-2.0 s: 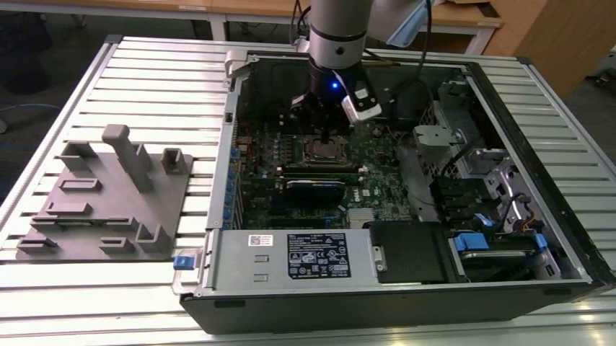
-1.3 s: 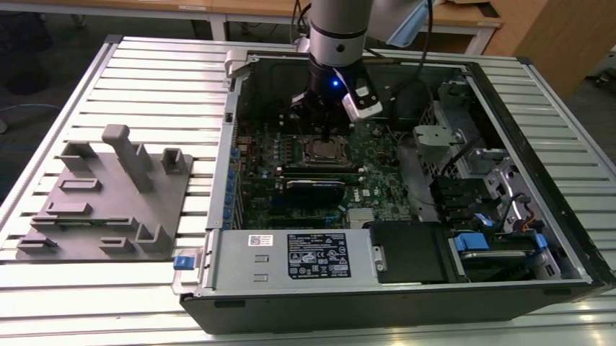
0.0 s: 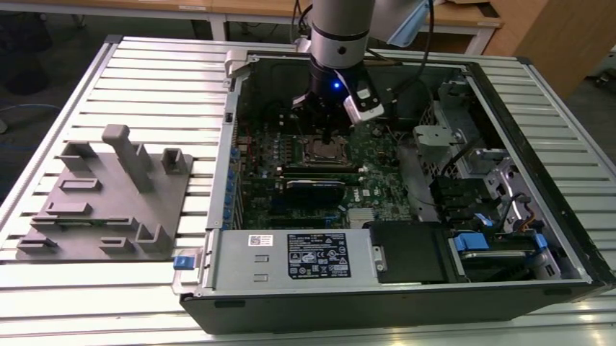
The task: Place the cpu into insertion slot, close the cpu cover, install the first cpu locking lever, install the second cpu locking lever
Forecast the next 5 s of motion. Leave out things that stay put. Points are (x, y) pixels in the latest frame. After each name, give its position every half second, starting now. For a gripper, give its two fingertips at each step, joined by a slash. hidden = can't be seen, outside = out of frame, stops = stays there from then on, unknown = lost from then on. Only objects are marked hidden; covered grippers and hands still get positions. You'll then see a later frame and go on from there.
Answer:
gripper: (326, 145)/(325, 145) (326, 144)/(325, 144) (326, 143)/(326, 143) (326, 141)/(326, 141) (327, 139)/(326, 139) (327, 138)/(327, 138) (327, 137)/(327, 137) (326, 137)/(326, 137) (326, 137)/(326, 137) (321, 138)/(321, 138) (315, 138)/(315, 138)

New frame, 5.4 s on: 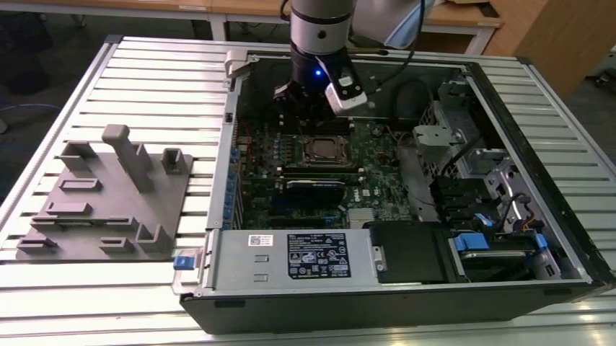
gripper: (311, 138)/(311, 138) (305, 138)/(305, 138) (304, 138)/(303, 138) (304, 134)/(304, 134) (304, 133)/(304, 133) (298, 133)/(298, 133) (293, 133)/(293, 133) (292, 127)/(292, 127) stops

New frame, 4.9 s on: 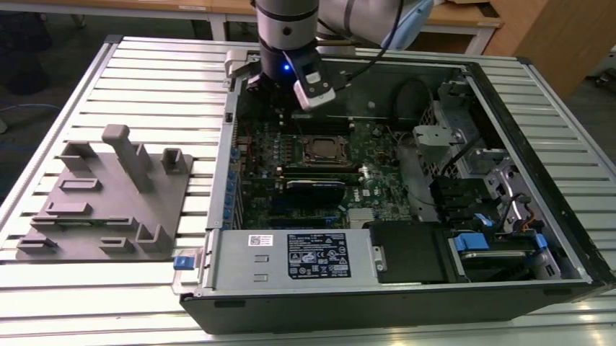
metal cpu locking lever: (299, 127) (299, 127) (299, 127) (299, 127) (299, 127) (299, 127) (300, 126) (302, 124) (311, 125) (320, 127) (320, 127)
gripper: (289, 125)/(289, 125) (289, 123)/(288, 123) (288, 122)/(288, 122) (287, 119)/(287, 119) (287, 116)/(287, 116) (289, 116)/(289, 116) (294, 117)/(294, 117) (299, 118)/(299, 118) (305, 119)/(305, 119) stops

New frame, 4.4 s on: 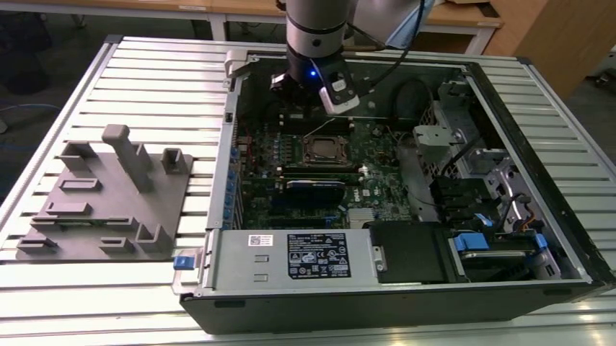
gripper: (308, 120)/(307, 120) (308, 121)/(308, 121) (309, 123)/(308, 123) (311, 124)/(310, 124) (313, 126)/(313, 126) (315, 126)/(315, 126) (317, 126)/(317, 126) stops

